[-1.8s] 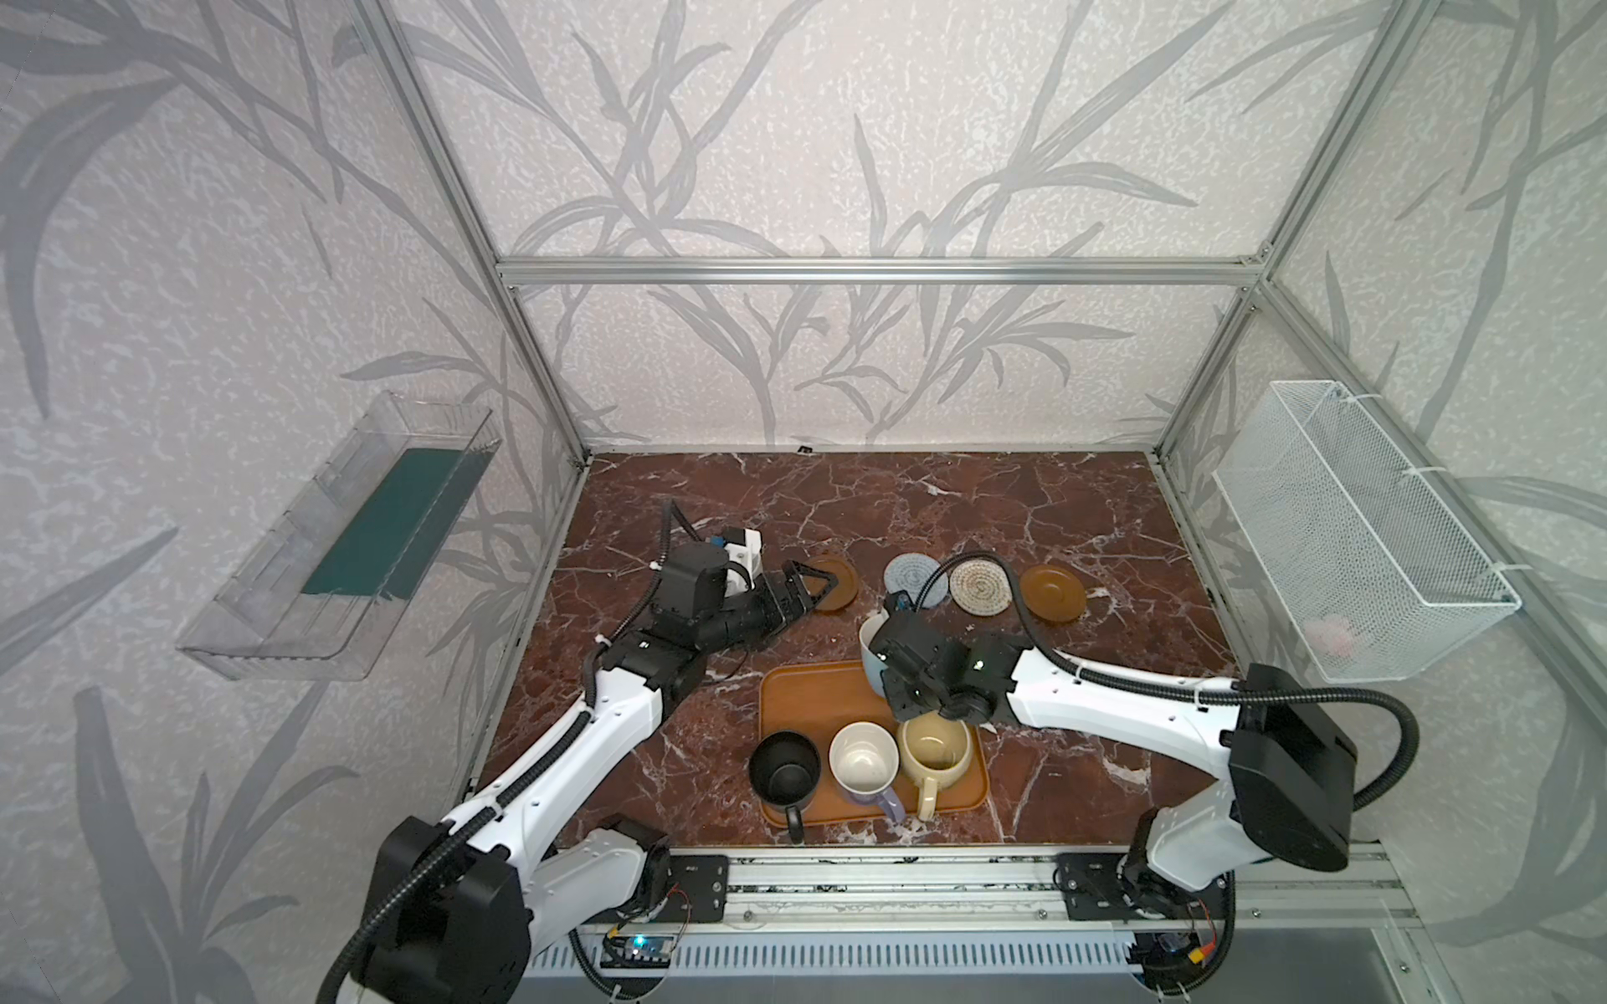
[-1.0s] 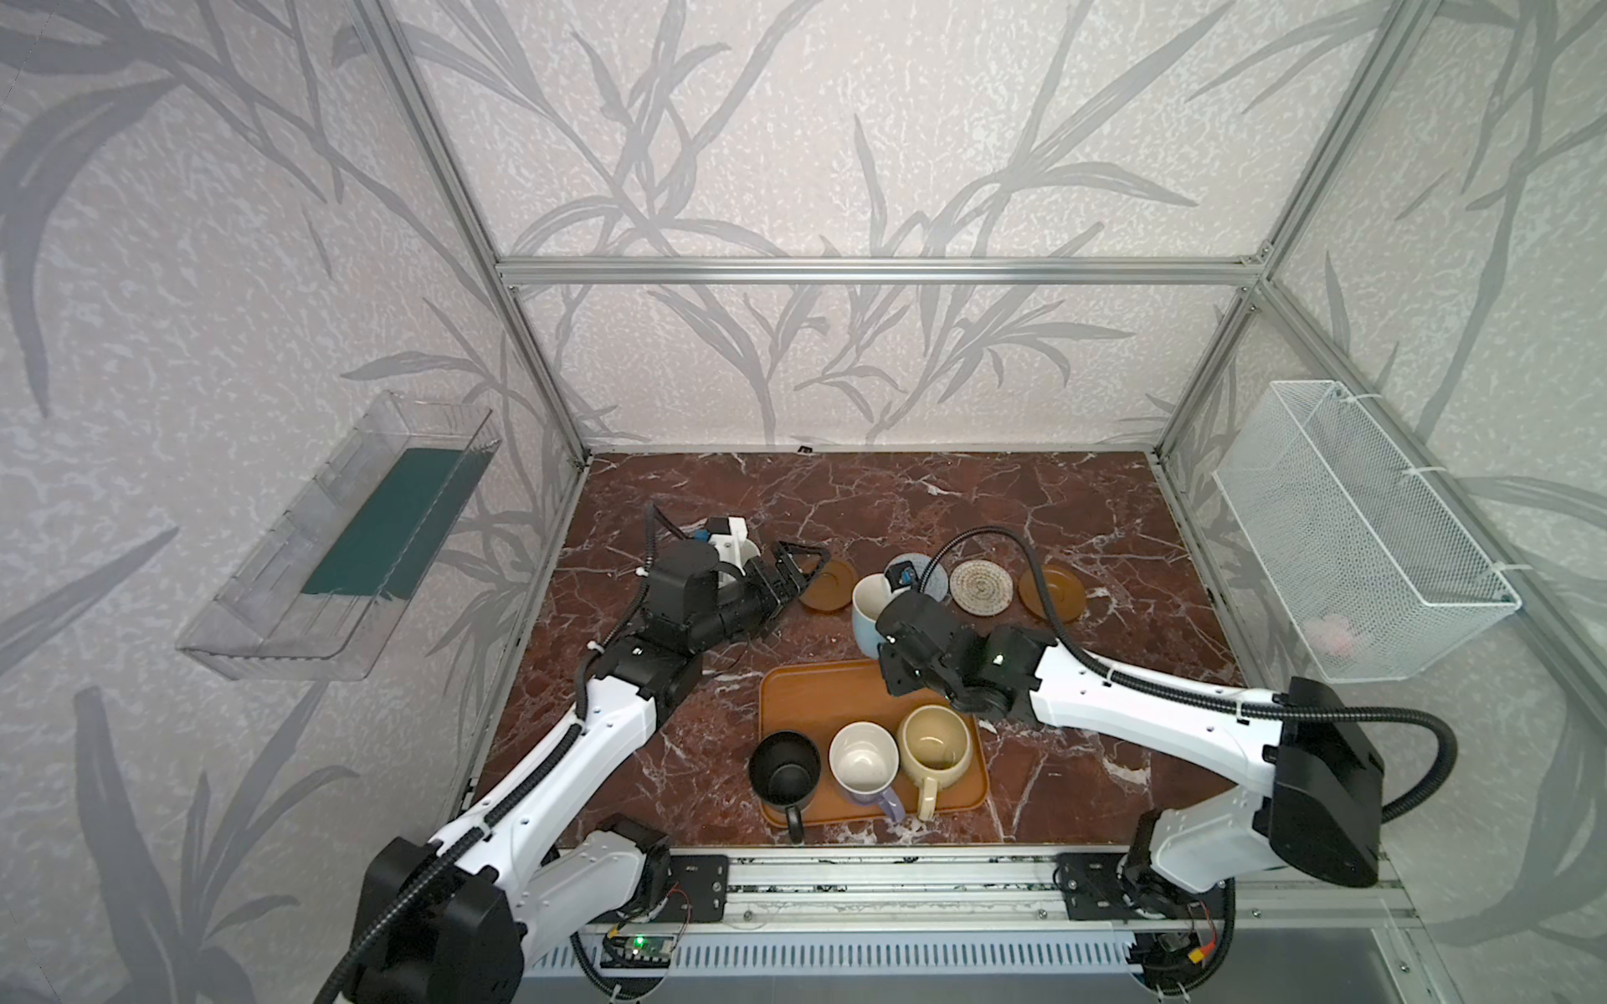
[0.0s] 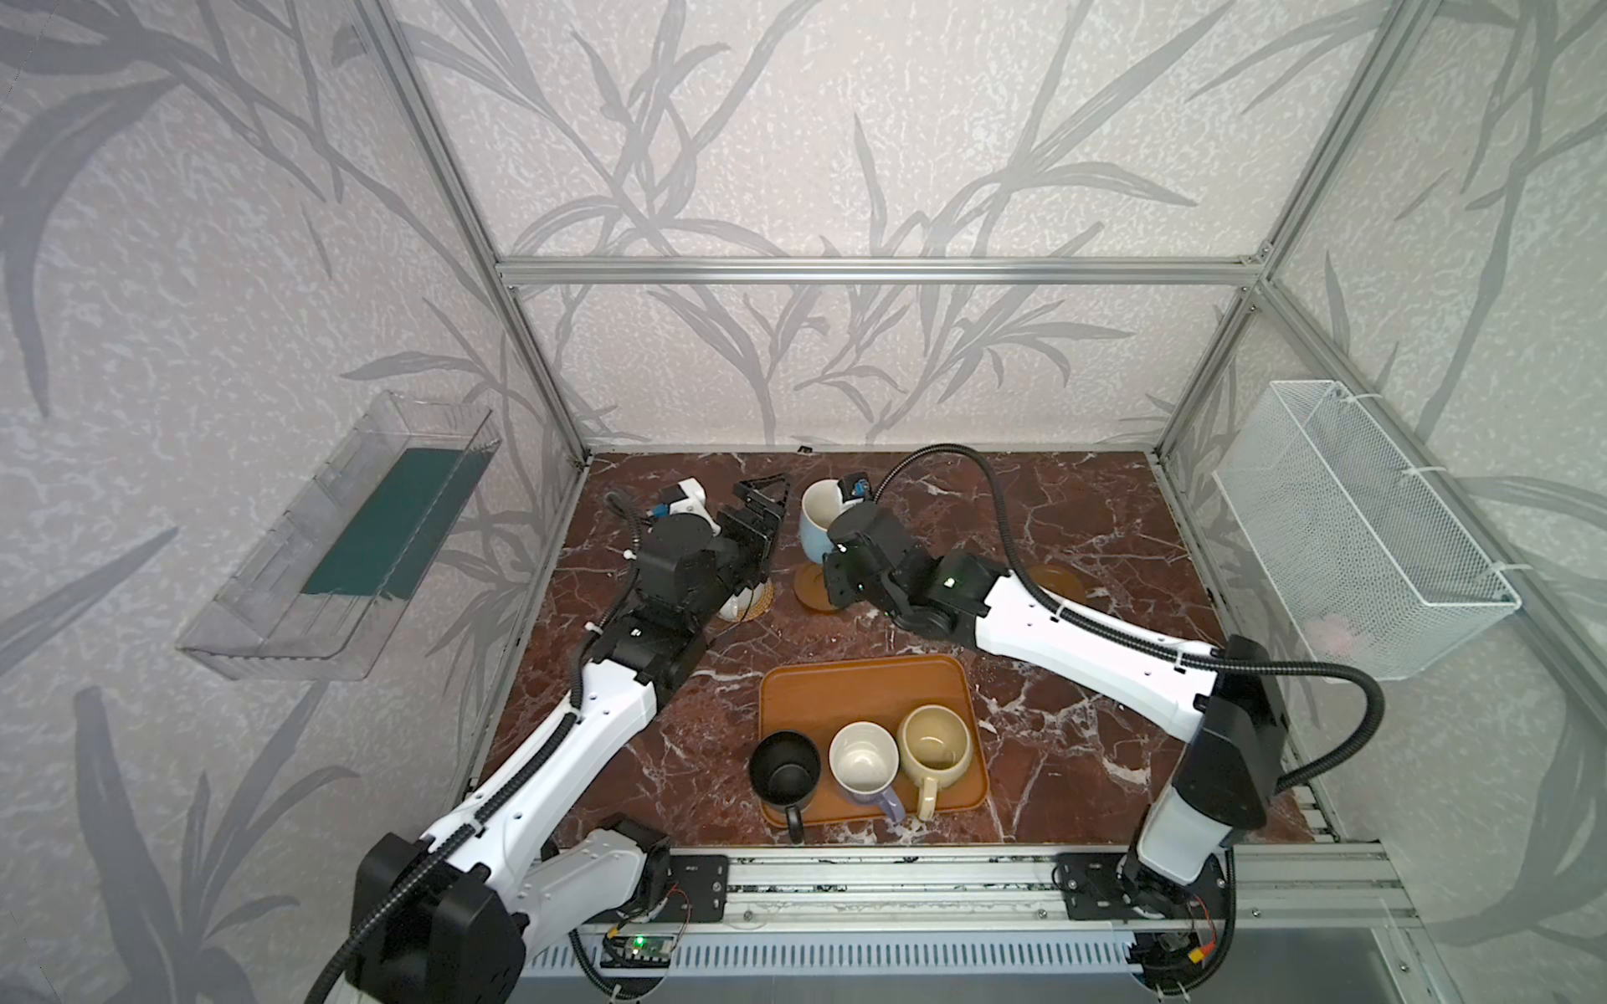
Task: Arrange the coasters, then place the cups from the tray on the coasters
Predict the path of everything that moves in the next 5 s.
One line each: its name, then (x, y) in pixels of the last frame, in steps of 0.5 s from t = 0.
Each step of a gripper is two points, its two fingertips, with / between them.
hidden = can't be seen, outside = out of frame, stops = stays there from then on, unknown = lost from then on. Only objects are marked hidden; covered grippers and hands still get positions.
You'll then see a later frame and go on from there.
light blue mug: (826, 522) (820, 526) (829, 537) (829, 552) stops
robot's left gripper: (775, 525)/(787, 476) (765, 535)/(771, 475) (762, 567)/(768, 509) (763, 576)/(768, 520) (764, 576)/(768, 520) (763, 577)/(768, 521) (760, 576)/(764, 520) (754, 569)/(765, 515) (764, 620)/(811, 586) (740, 709)/(810, 699) (746, 756)/(818, 757)
robot's right gripper: (834, 553)/(843, 551) (818, 549)/(828, 547) (833, 553)/(842, 552) (833, 575)/(841, 574) (827, 580)/(835, 578) (823, 583)/(837, 581) (818, 593)/(838, 589) (823, 593)/(853, 590) (850, 610)/(912, 594) (871, 658)/(928, 635) (875, 663)/(932, 641)

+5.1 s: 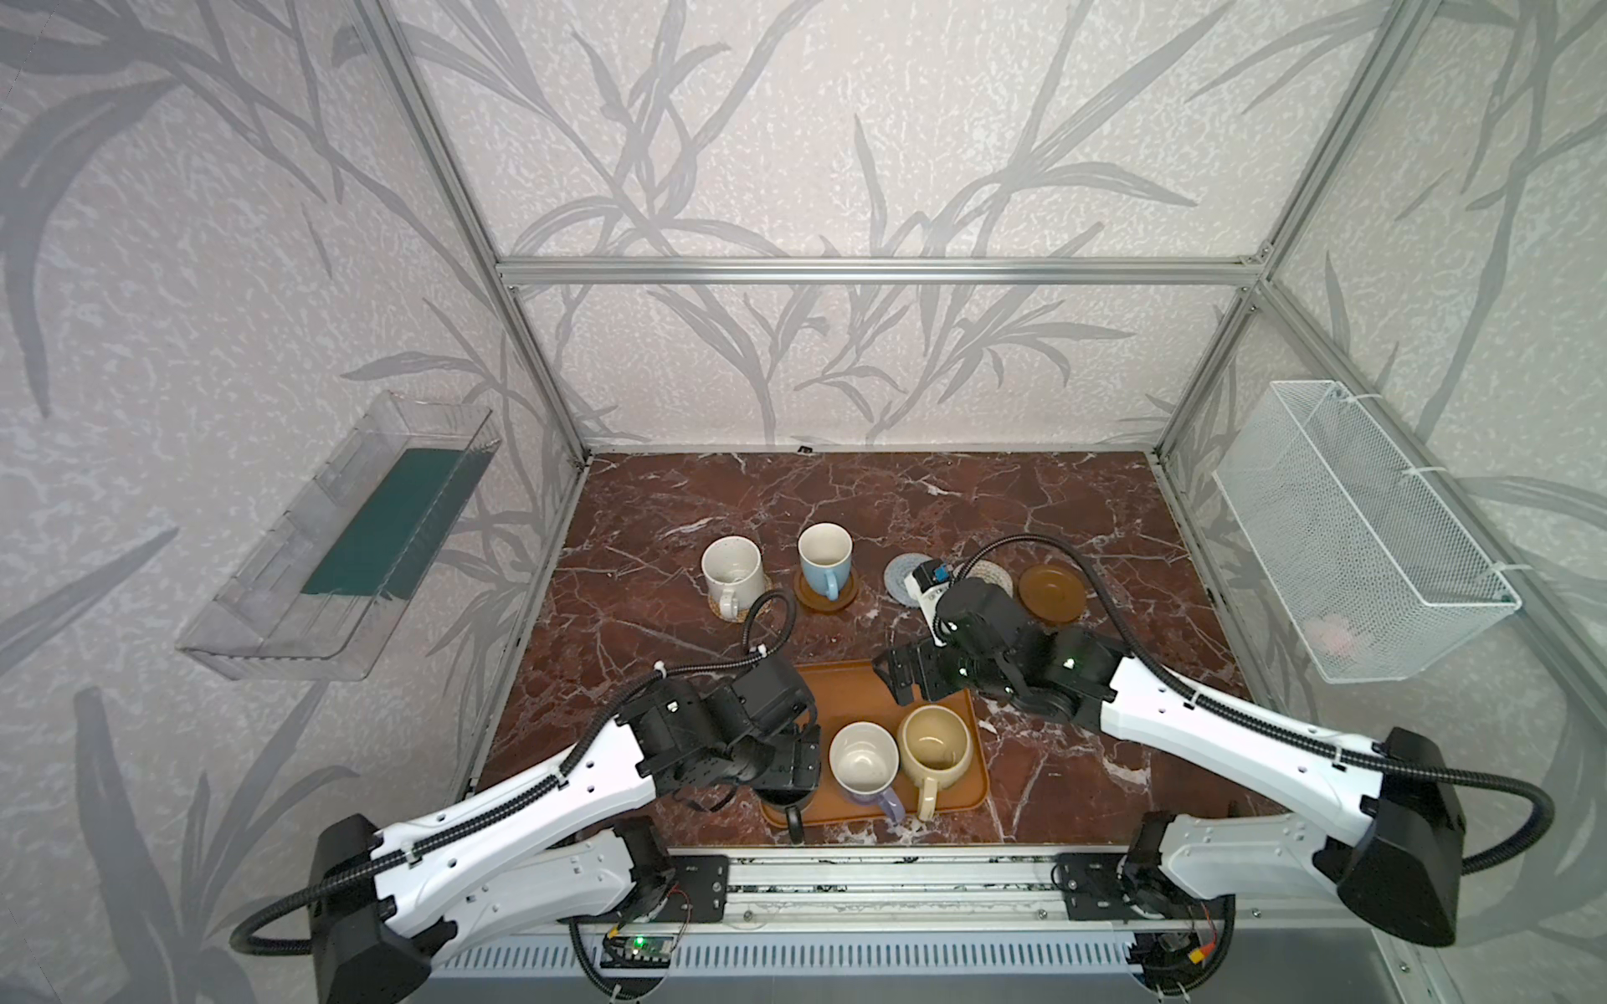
black mug: (783, 773) (783, 773) (783, 773) (786, 749) (786, 735) (788, 735) (788, 733) (789, 722) (792, 707) (797, 696) (793, 710)
robot's left gripper: (745, 762)/(817, 763) (750, 778)/(823, 784) (753, 774)/(818, 782) (753, 752)/(817, 762) (746, 748)/(816, 758) (765, 769)/(807, 775) (776, 771)/(794, 774) (774, 766)/(783, 767) (781, 732)/(791, 734) (783, 703)/(793, 704) (779, 737)/(789, 737)

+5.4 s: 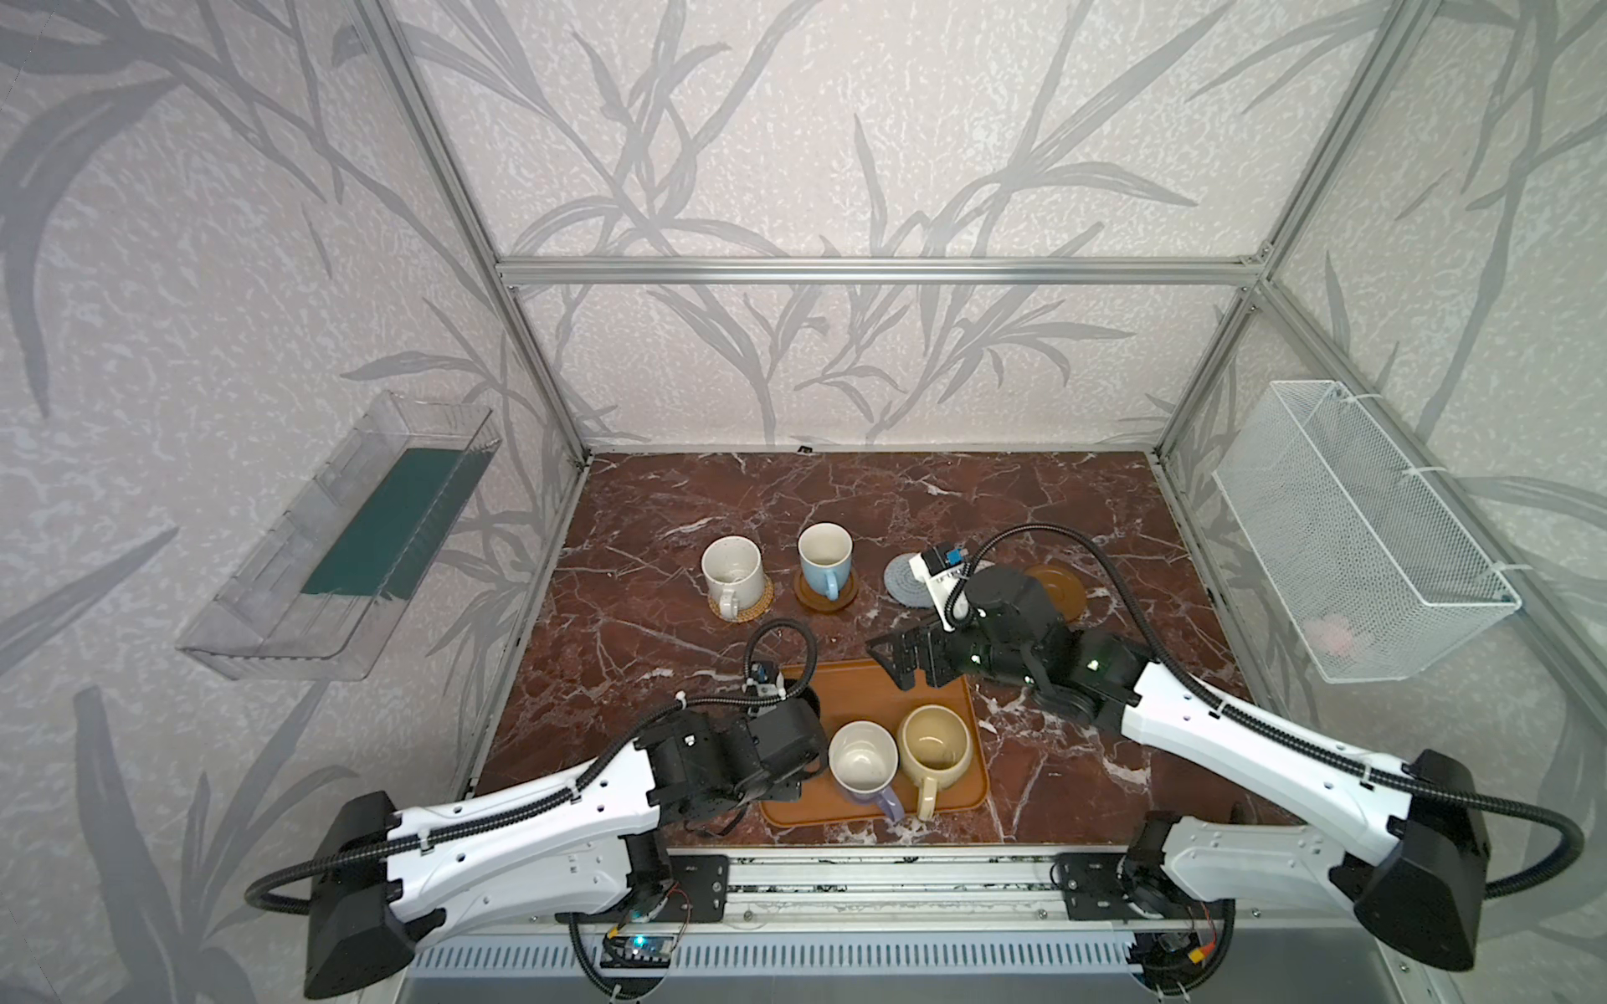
black mug: (791, 718) (791, 726) (791, 728) (791, 720) (793, 662) (836, 599) (889, 554) (916, 537) (923, 538) (921, 549) (918, 555)
robot's left gripper: (770, 760)/(789, 760) (767, 762)/(800, 764) (769, 761)/(793, 763) (773, 758)/(783, 759) (784, 704)/(795, 705) (819, 649)/(829, 651) (869, 603)/(879, 605) (896, 578)/(906, 580) (914, 576)/(923, 577) stops
robot's right gripper: (868, 647)/(918, 624) (859, 659)/(907, 636) (858, 660)/(907, 637) (858, 660)/(907, 637) (858, 660)/(902, 636) (894, 603)/(943, 597) (935, 568)/(981, 575) (954, 560)/(1000, 570) (971, 557)/(1017, 571) (978, 574)/(1023, 591) (986, 576)/(1027, 594)

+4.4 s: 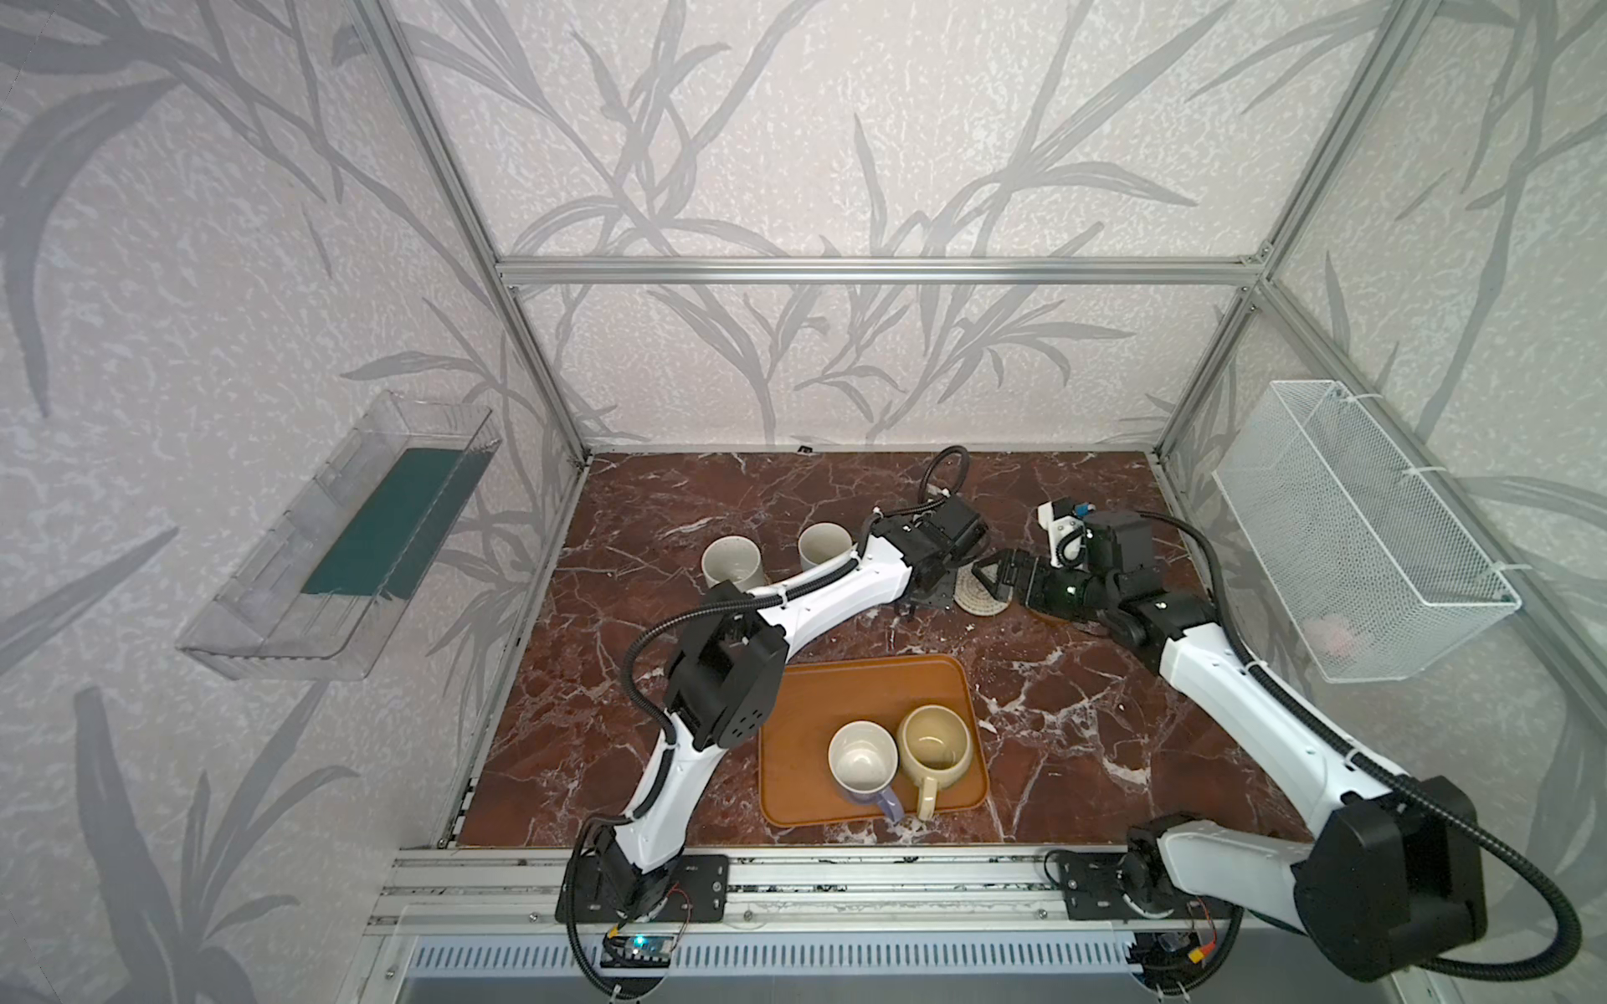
robot's left gripper: (914, 585)/(923, 587) (918, 587)/(927, 588) (911, 589)/(919, 590) (897, 591)/(915, 591) (884, 588)/(921, 590) (859, 569)/(925, 565) (815, 577)/(879, 573) (801, 633)/(859, 628) (793, 657)/(849, 653) (775, 683)/(834, 675) (768, 698)/(827, 688)
robot's right gripper: (974, 569)/(1019, 584) (987, 575)/(1028, 594) (983, 577)/(1022, 596) (982, 575)/(1020, 594) (979, 584)/(1019, 601) (952, 648)/(1003, 635) (926, 727)/(967, 695) (906, 777)/(936, 744) (884, 813)/(910, 783) (874, 815)/(899, 790) (875, 809)/(897, 790)

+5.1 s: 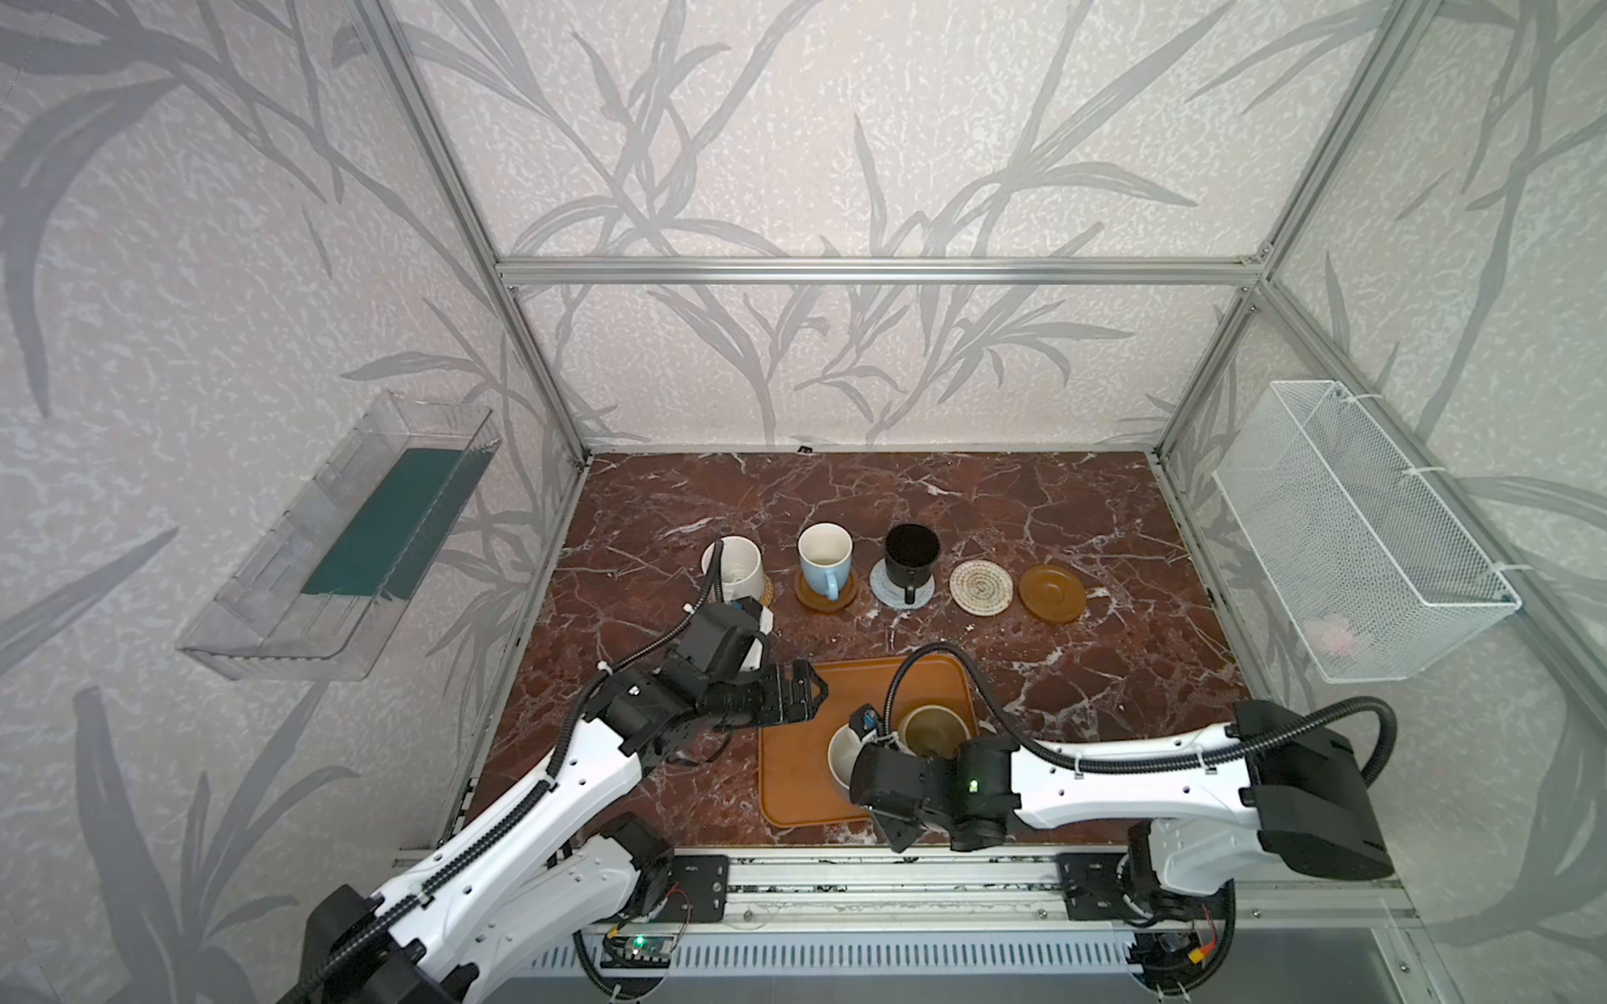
lavender mug with white interior: (864, 763) (851, 753) (844, 748) (840, 744) (834, 732) (848, 687) (882, 631) (925, 597) (969, 560) (991, 553) (997, 555)
robot's left gripper: (767, 701)/(826, 691) (756, 709)/(813, 696) (755, 709)/(810, 694) (758, 710)/(809, 694) (761, 695)/(809, 673) (775, 676)/(817, 651) (806, 644)/(839, 621) (823, 622)/(856, 600) (851, 579)/(892, 565) (877, 568)/(923, 557) (894, 560)/(941, 548)
robot's right gripper: (873, 808)/(895, 790) (865, 799)/(879, 788) (861, 795)/(870, 788) (856, 793)/(866, 786) (850, 779)/(859, 772) (858, 732)/(868, 726) (887, 676)/(897, 672) (926, 646)/(936, 643) (965, 604)/(975, 603) (990, 593)/(1001, 593) (995, 594)/(1005, 595)

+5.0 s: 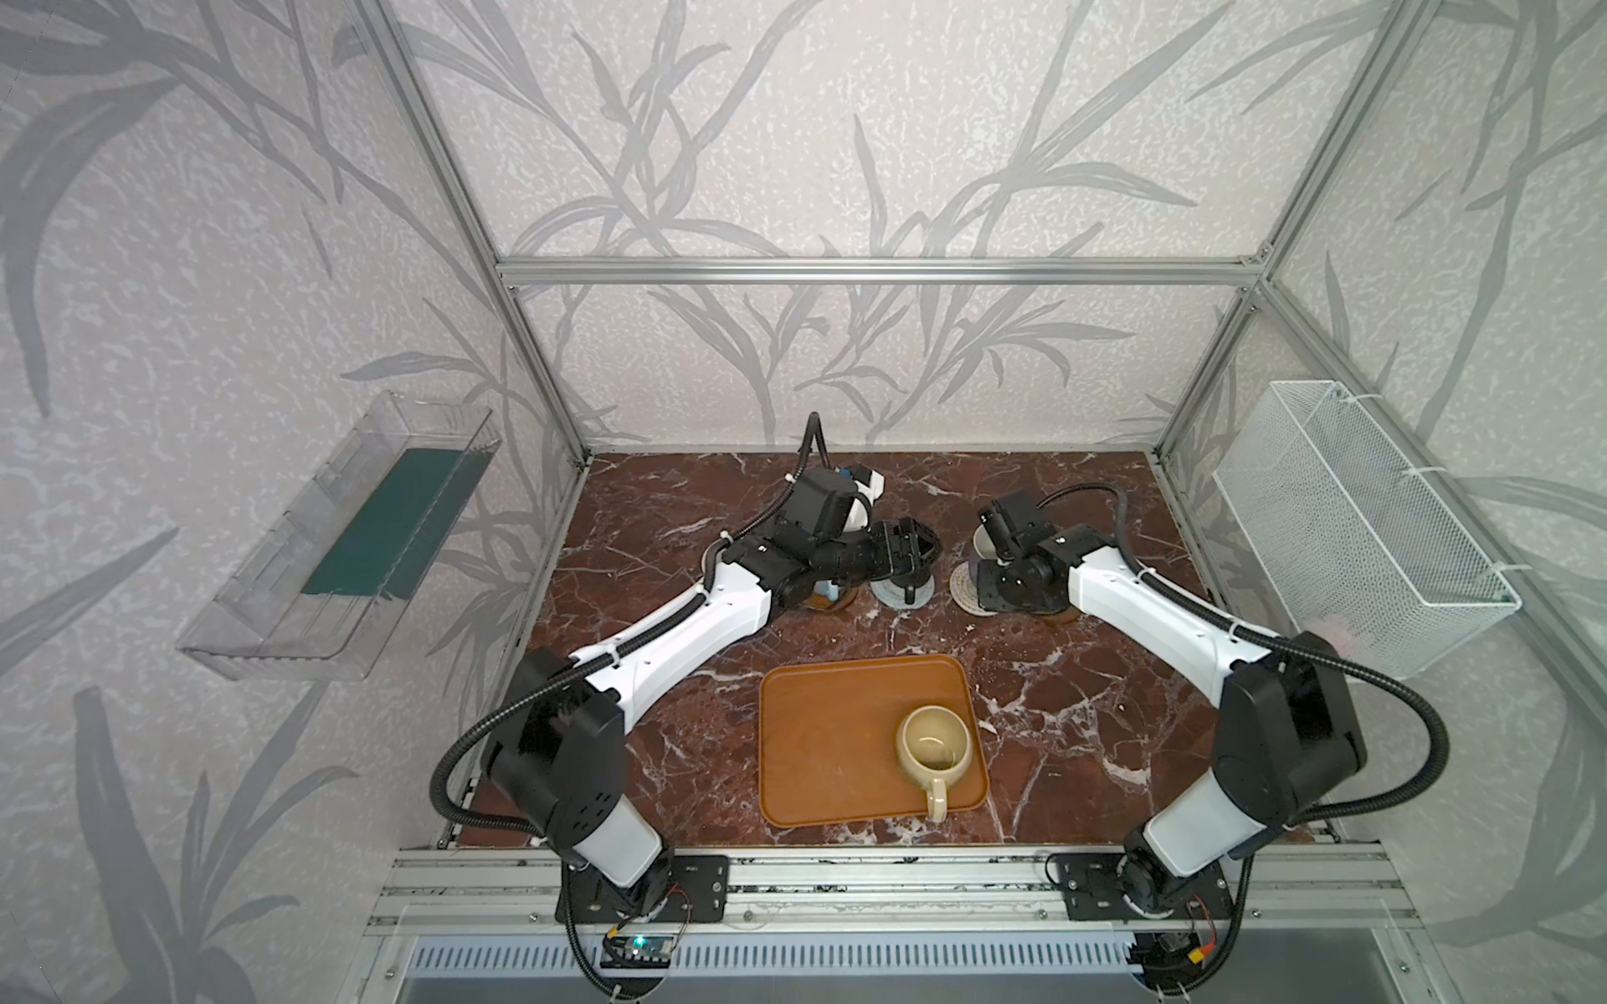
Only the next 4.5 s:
robot's left gripper: (896, 559)/(942, 547) (904, 551)/(951, 539) (905, 550)/(951, 539) (904, 553)/(950, 541) (903, 556)/(948, 544) (895, 562)/(941, 550) (876, 573)/(925, 563) (856, 624)/(907, 615) (841, 662)/(892, 654) (834, 677)/(885, 667)
robot's right gripper: (995, 594)/(1005, 594) (985, 587)/(995, 588) (985, 597)/(995, 597) (982, 598)/(992, 599) (977, 605)/(1001, 607) (979, 603)/(1018, 604) (987, 610)/(1051, 606) (996, 673)/(1056, 666) (954, 768)/(1012, 738) (928, 805)/(986, 769)

